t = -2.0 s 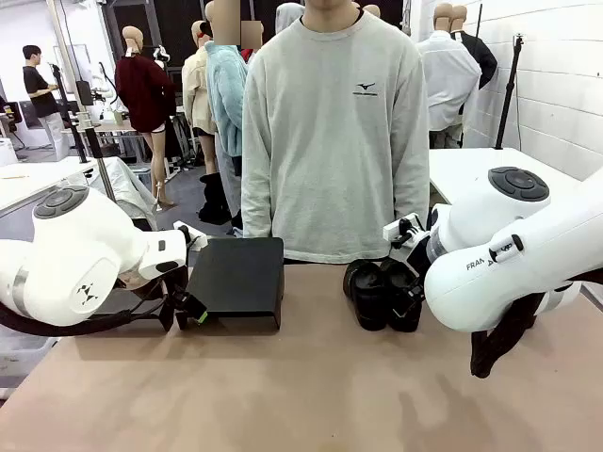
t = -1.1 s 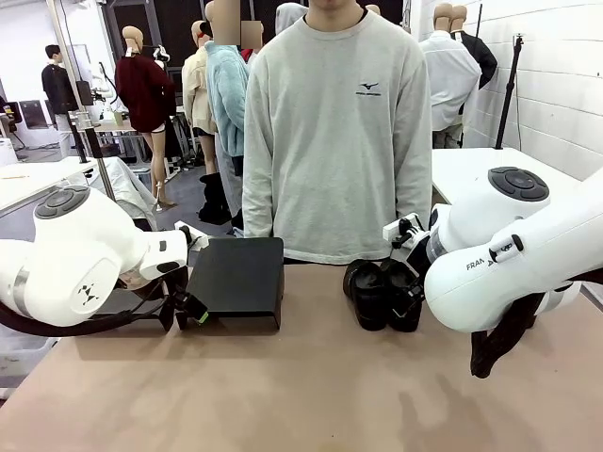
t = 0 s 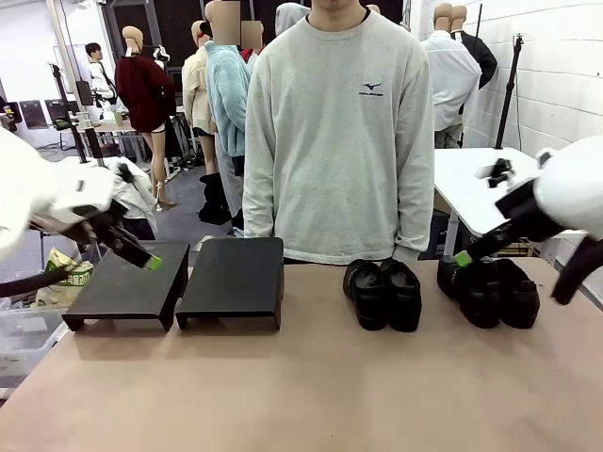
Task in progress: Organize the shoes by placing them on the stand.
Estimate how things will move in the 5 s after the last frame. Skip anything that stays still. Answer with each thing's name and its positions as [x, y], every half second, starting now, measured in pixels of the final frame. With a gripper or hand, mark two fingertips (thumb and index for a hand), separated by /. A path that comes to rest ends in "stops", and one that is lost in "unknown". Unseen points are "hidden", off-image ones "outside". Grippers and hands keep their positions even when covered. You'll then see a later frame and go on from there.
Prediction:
black leather loafer: [366, 294] [366, 294] [366, 294] [366, 294] [366, 294] [364, 289] [357, 243] [330, 170] stops
hand on the right: outside outside outside [369, 239]/[369, 255] [361, 253]/[368, 263] [350, 253]/[366, 264] [339, 205]/[357, 218] [343, 156]/[337, 179] [348, 158]/[341, 182] stops
robot's left gripper: [157, 265]/[135, 243] [98, 243]/[85, 220] [57, 258]/[43, 242] [63, 253]/[50, 239] [59, 239]/[46, 225] [56, 232]/[42, 218] stops
robot's right gripper: [487, 246]/[460, 259] [535, 231]/[521, 240] [539, 228]/[525, 236] [535, 232]/[521, 240] [537, 233]/[524, 242] [533, 234]/[519, 244] [538, 235]/[524, 244] [537, 235]/[523, 244] [530, 222]/[510, 230] [489, 230]/[463, 244] [473, 266]/[448, 279]

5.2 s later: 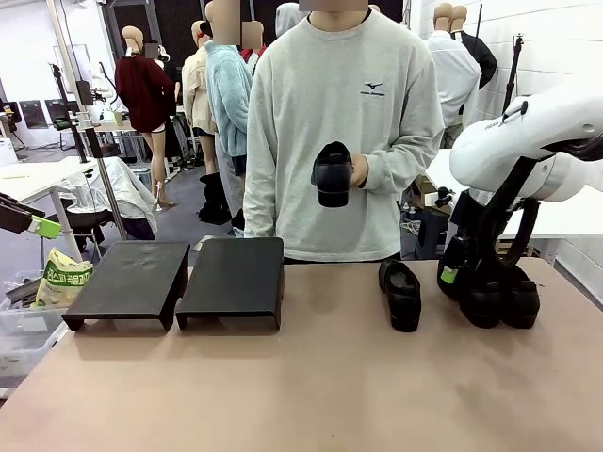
black leather dress shoe: [471, 290] [471, 290] [471, 290] [471, 290] [470, 290] [470, 290] [471, 288] [489, 281] [505, 283] [497, 290] [486, 302]
reddish-brown shoe brush: hidden [288, 180] [296, 175] [308, 166] [315, 153] [322, 140] [328, 133] [327, 138] [324, 137] [326, 144] [322, 133]
hand on the left: outside [290, 170]/[293, 192] [296, 166]/[301, 186] [307, 160]/[314, 176] [315, 142]/[324, 157] [322, 122]/[334, 136] [331, 110]/[343, 124] [335, 119]/[344, 132] [333, 119]/[341, 133] [336, 127]/[346, 137] [332, 114]/[339, 122]
hand on the right: [347, 160]/[340, 184] [348, 159]/[342, 184] [350, 161]/[338, 186] [354, 165]/[329, 190] [354, 164]/[329, 188] [353, 162]/[332, 185] [354, 161]/[331, 183] [357, 162]/[320, 180] [355, 162]/[318, 179] stops
robot's right gripper: [470, 269]/[446, 280] [473, 270]/[448, 281] [476, 277]/[445, 285] [480, 284]/[447, 292] [474, 290]/[451, 295] [469, 298]/[462, 299] [467, 298]/[465, 298] [492, 283]/[490, 284] [501, 290]/[499, 291] [499, 292]/[497, 292] [480, 302]/[478, 302]

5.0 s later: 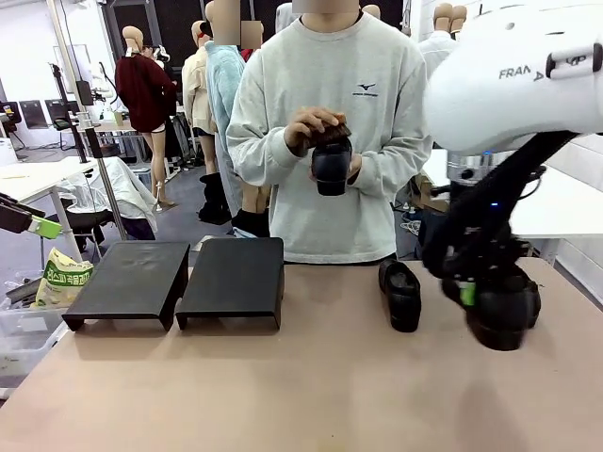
black leather dress shoe: [486, 302] [418, 318] [361, 337] [350, 366] [349, 387] [349, 392] stops
reddish-brown shoe brush: [322, 133] [313, 134] [306, 135] [310, 140] [320, 147] [319, 146] [319, 147] [322, 150] [325, 153] [321, 153] [293, 153]
hand on the left: [332, 114]/[339, 122] [313, 121]/[321, 131] [299, 127]/[308, 138] [304, 130]/[313, 142] [314, 133]/[319, 144] [313, 132]/[318, 145] [312, 132]/[318, 145] [316, 135]/[321, 146] [319, 139]/[324, 148] [322, 133]/[324, 145] [285, 140]/[289, 161]
hand on the right: [351, 158]/[315, 177] outside outside outside [356, 154]/[332, 175] [355, 154]/[331, 175] [355, 155]/[331, 175] [357, 156]/[334, 177] [359, 158]/[336, 179] outside [354, 158]/[318, 176]
robot's right gripper: [480, 302]/[478, 302] [395, 311]/[392, 311] [340, 351]/[338, 351] [329, 377]/[326, 377] [332, 399]/[328, 400] [341, 395]/[314, 400] [354, 386]/[302, 398] [357, 384]/[304, 397] [358, 381]/[304, 394] [414, 332]/[363, 341] [527, 342]/[474, 343]

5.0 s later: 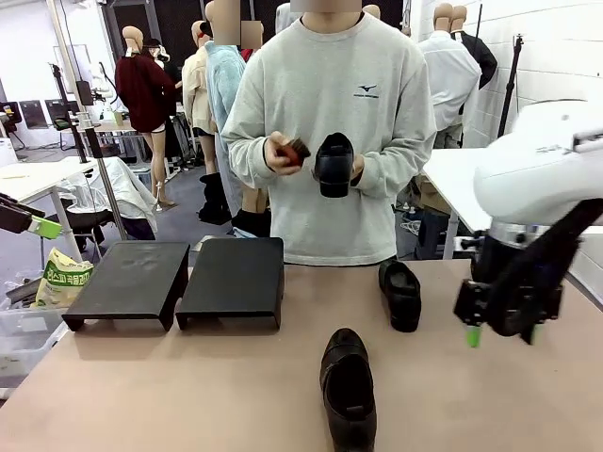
reddish-brown shoe brush: [293, 153] [346, 135] [344, 136] [342, 137] [340, 137] [337, 132] [339, 140] [317, 94] [314, 101] [322, 118] [316, 132]
hand on the left: [285, 140]/[289, 161] [347, 105]/[361, 130] [347, 109]/[360, 134] [348, 112]/[358, 137] [349, 115]/[357, 141] [344, 115]/[351, 137] [346, 117]/[353, 141] [314, 89]/[325, 84] [303, 96]/[311, 90] [311, 107]/[322, 105] [306, 119]/[316, 120]
hand on the right: [354, 158]/[318, 176] [350, 159]/[334, 179] [350, 160]/[333, 180] [351, 161]/[332, 181] [351, 162]/[331, 182] [353, 160]/[320, 180] [351, 163]/[328, 182] [355, 161]/[317, 180] [356, 160]/[318, 178] [354, 158]/[316, 173] [354, 159]/[317, 173]
robot's left gripper: [58, 233]/[44, 218] [112, 241]/[87, 225] [171, 328]/[138, 313] [175, 327]/[142, 313] [277, 376]/[226, 370] [326, 369]/[269, 373] [338, 382]/[282, 386] [341, 387]/[286, 390] [342, 387]/[287, 391] [352, 405]/[298, 411] [341, 412]/[310, 414]
robot's right gripper: [527, 342]/[474, 343] [579, 338]/[521, 335] [584, 355]/[527, 350] stops

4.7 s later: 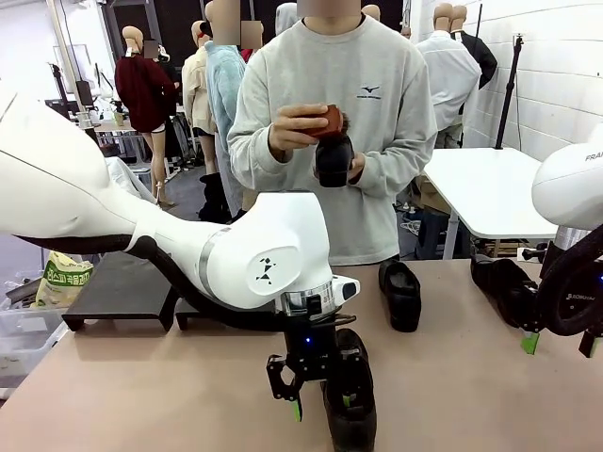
black leather loafer: [334, 158] [336, 156] [336, 154] [336, 151] [336, 148] [343, 148] [343, 150] [343, 153] [344, 153] [341, 159] [350, 167]
black leather dress shoe: [349, 395] [347, 395] [321, 383] [260, 353] [199, 322] [166, 303] [146, 273] [109, 259] [98, 249] [93, 256] [97, 256]
reddish-brown shoe brush: [325, 122] [309, 138] [302, 141] [309, 127] [315, 112] [325, 186] [351, 205] [353, 197] [335, 208] [349, 198] [302, 190]
hand on the left: [316, 111]/[328, 109] [299, 124]/[308, 127] [292, 126]/[299, 131] [300, 112]/[308, 116] [308, 98]/[316, 100] [323, 175]/[327, 187] [342, 199]/[353, 217] [341, 194]/[361, 211] [324, 200]/[338, 221] [345, 199]/[355, 214] [312, 183]/[309, 202]
hand on the right: [353, 158]/[316, 172] [355, 159]/[317, 173] [355, 159]/[319, 173] [355, 158]/[320, 174] [354, 157]/[321, 174] [362, 156]/[323, 168] [362, 158]/[322, 169] [361, 159]/[323, 170] [363, 158]/[324, 170] [361, 161]/[321, 173] [369, 163]/[329, 179]
robot's left gripper: [348, 413]/[303, 416] [336, 411]/[316, 412] [328, 409]/[326, 409] [302, 387]/[300, 387] [188, 361]/[186, 361] [130, 310]/[128, 311] [126, 298]/[124, 298] [85, 283]/[83, 283] [68, 259]/[66, 259] [68, 271]/[67, 271] [74, 271]/[72, 271]

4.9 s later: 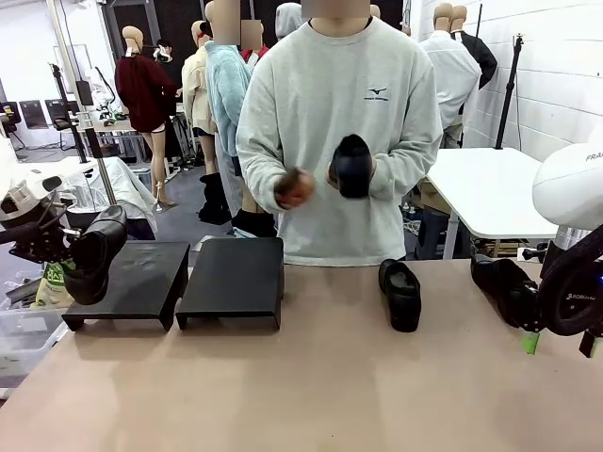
black leather loafer: [351, 167] [342, 166] [356, 181] [355, 183] [350, 180] [349, 185] [347, 210] [345, 256] [346, 283] [347, 290] [346, 293]
black leather dress shoe: [95, 255] [107, 260] [108, 265] [105, 267] stops
reddish-brown shoe brush: [292, 186] [341, 202] [289, 180] [292, 191] [313, 209] [313, 214] [305, 223] [280, 236] hidden hidden hidden
hand on the left: [306, 179]/[301, 198] [336, 202]/[344, 219] [301, 182]/[297, 197] [295, 189]/[297, 207] [304, 205]/[313, 225] [305, 211]/[313, 230] [298, 219]/[305, 238] [271, 233]/[277, 248] outside outside outside
hand on the right: [371, 163]/[330, 179] [362, 164]/[324, 179] [374, 172]/[333, 190] [374, 174]/[333, 193] [370, 174]/[330, 193] [367, 170]/[333, 193] [357, 183]/[345, 207] [344, 224]/[358, 244] [342, 253]/[361, 270] [342, 260]/[362, 274] [344, 260]/[360, 271]
robot's left gripper: [70, 269]/[69, 270] [86, 273]/[85, 274] [84, 279]/[82, 279] [81, 278]/[77, 279] [90, 268]/[68, 273] [86, 258]/[45, 266] [86, 258]/[45, 266] [86, 258]/[45, 266] [71, 231]/[27, 240] [97, 286]/[60, 291] [150, 312]/[116, 309]

